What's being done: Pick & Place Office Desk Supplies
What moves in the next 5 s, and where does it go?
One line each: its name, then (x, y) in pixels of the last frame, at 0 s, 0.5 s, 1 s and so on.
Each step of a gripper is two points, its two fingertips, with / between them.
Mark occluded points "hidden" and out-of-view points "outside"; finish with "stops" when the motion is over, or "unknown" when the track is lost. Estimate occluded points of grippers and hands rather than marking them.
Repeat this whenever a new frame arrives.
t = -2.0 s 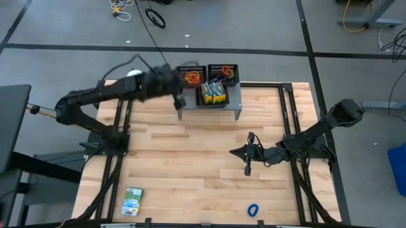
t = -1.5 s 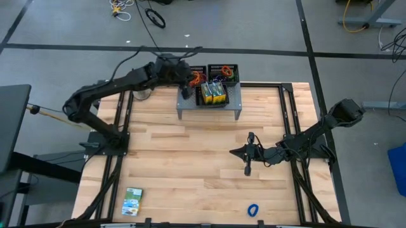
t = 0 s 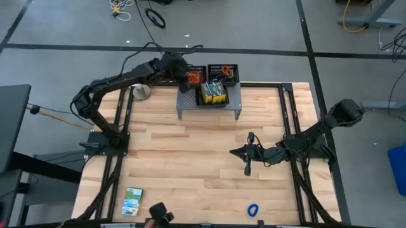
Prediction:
blue coiled cable: (253, 210) (253, 210) (253, 210) hidden hidden hidden hidden hidden (230, 166) (232, 148) (230, 144)
robot's left gripper: (187, 72)/(190, 77) (185, 70)/(189, 77) (189, 99)/(190, 99) (185, 122)/(185, 122) stops
robot's right gripper: (230, 152)/(230, 152) (230, 152)/(230, 152) (230, 152)/(230, 152) (229, 158)/(229, 158) (242, 179)/(242, 177) (252, 203)/(251, 197) (253, 209)/(251, 203) (246, 203)/(246, 203) (232, 173)/(232, 173) (225, 103)/(225, 103) (233, 140)/(233, 139)

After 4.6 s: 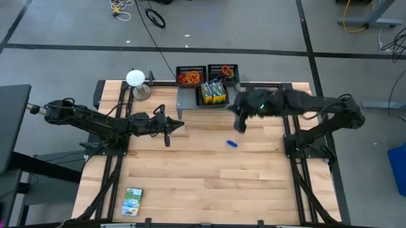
blue coiled cable: (232, 144) (230, 145) (228, 140) (227, 130) (234, 84) (231, 72) stops
robot's left gripper: (184, 123)/(185, 124) (184, 123)/(185, 124) (184, 123)/(185, 124) (184, 123)/(185, 124) (184, 123)/(185, 124) (184, 123)/(185, 124) (184, 123)/(185, 124) (184, 123)/(185, 124) (185, 146)/(185, 147) (162, 195)/(162, 195) (139, 212)/(140, 218)
robot's right gripper: (226, 106)/(227, 106) (233, 143)/(234, 141) (230, 146)/(233, 141) (230, 138)/(230, 137) (236, 82)/(236, 82) (232, 71)/(232, 70) (231, 69)/(236, 64) (229, 115)/(230, 115) (235, 141)/(236, 141) (238, 145)/(238, 145) (238, 145)/(238, 145)

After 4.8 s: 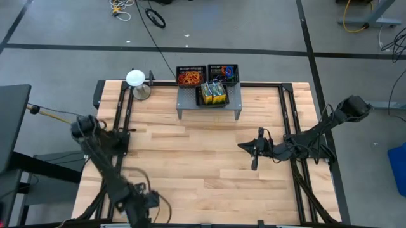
colorful crayon box: hidden (132, 201) (131, 197) (129, 193) hidden hidden hidden hidden hidden (209, 152) (214, 152)
robot's left gripper: (147, 210)/(148, 213) (132, 211)/(135, 222) (128, 204)/(131, 212) (132, 201)/(132, 201) (158, 182)/(158, 182) (182, 154)/(182, 154) (198, 153)/(198, 153) (201, 152)/(201, 152) (206, 151)/(205, 151) (212, 152)/(208, 153) (215, 147)/(209, 149)

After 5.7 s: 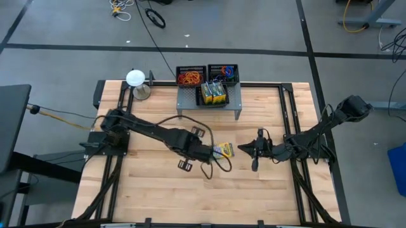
colorful crayon box: (222, 151) (221, 151) (217, 153) (209, 152) (206, 151) (206, 153) (205, 155) (201, 154) (193, 150) (186, 146) (183, 146)
robot's left gripper: (197, 147)/(195, 151) (199, 161)/(199, 161) (188, 157)/(188, 157) (183, 155)/(183, 156) (191, 152)/(191, 161) (199, 149)/(200, 160) (199, 151)/(200, 162) (199, 157)/(199, 162) (198, 159)/(197, 163) (182, 147)/(181, 150) (179, 146)/(178, 149)
robot's right gripper: (238, 146)/(238, 146) (233, 148)/(234, 146) (223, 151)/(227, 148) (218, 149)/(218, 149) (211, 147)/(211, 147) (211, 150)/(211, 150) (211, 153)/(211, 152) (208, 156)/(209, 155) (209, 159)/(214, 149) (196, 143)/(202, 133) (186, 145)/(190, 132)

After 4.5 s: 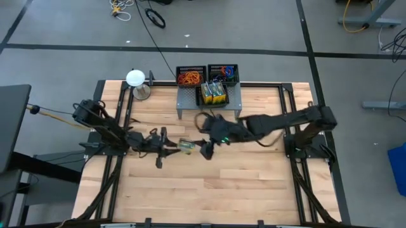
colorful crayon box: (186, 146) (183, 146) (184, 146) (184, 141) (185, 125) (188, 108) (197, 90) stops
robot's left gripper: (182, 147)/(181, 150) (179, 146)/(178, 149) (180, 145)/(180, 148) (180, 144)/(180, 147) (182, 143)/(182, 146) (177, 125)/(179, 135) (177, 126)/(179, 136) (177, 127)/(179, 137) (177, 127)/(180, 137) (177, 111)/(179, 114) (189, 92)/(190, 92)
robot's right gripper: (196, 143)/(202, 133) (186, 145)/(190, 132) (186, 149)/(189, 138) (186, 148)/(190, 136) (185, 145)/(186, 140) (191, 109)/(194, 107) (198, 91)/(201, 90) (202, 87)/(205, 86) (200, 89)/(206, 87) stops

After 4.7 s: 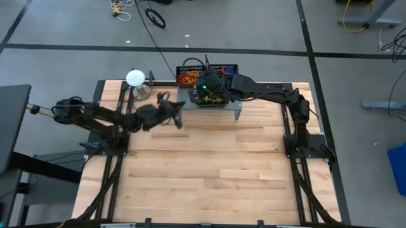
robot's left gripper: (185, 103)/(185, 103) (191, 93)/(191, 93) (197, 93)/(197, 93) (197, 92)/(197, 92) (195, 92)/(195, 92) (189, 96)/(189, 96) (183, 104)/(183, 105) (183, 114)/(183, 115) (179, 125)/(179, 125) (179, 132)/(179, 132) (179, 133)/(179, 133)
robot's right gripper: (198, 88)/(204, 86) (197, 88)/(203, 86) (196, 88)/(201, 86) (196, 87)/(203, 84) (201, 88)/(207, 84) (207, 108)/(207, 107) (204, 98)/(204, 97) (204, 97)/(204, 97) (207, 130)/(207, 130) (213, 133)/(218, 131) (213, 127)/(221, 125)

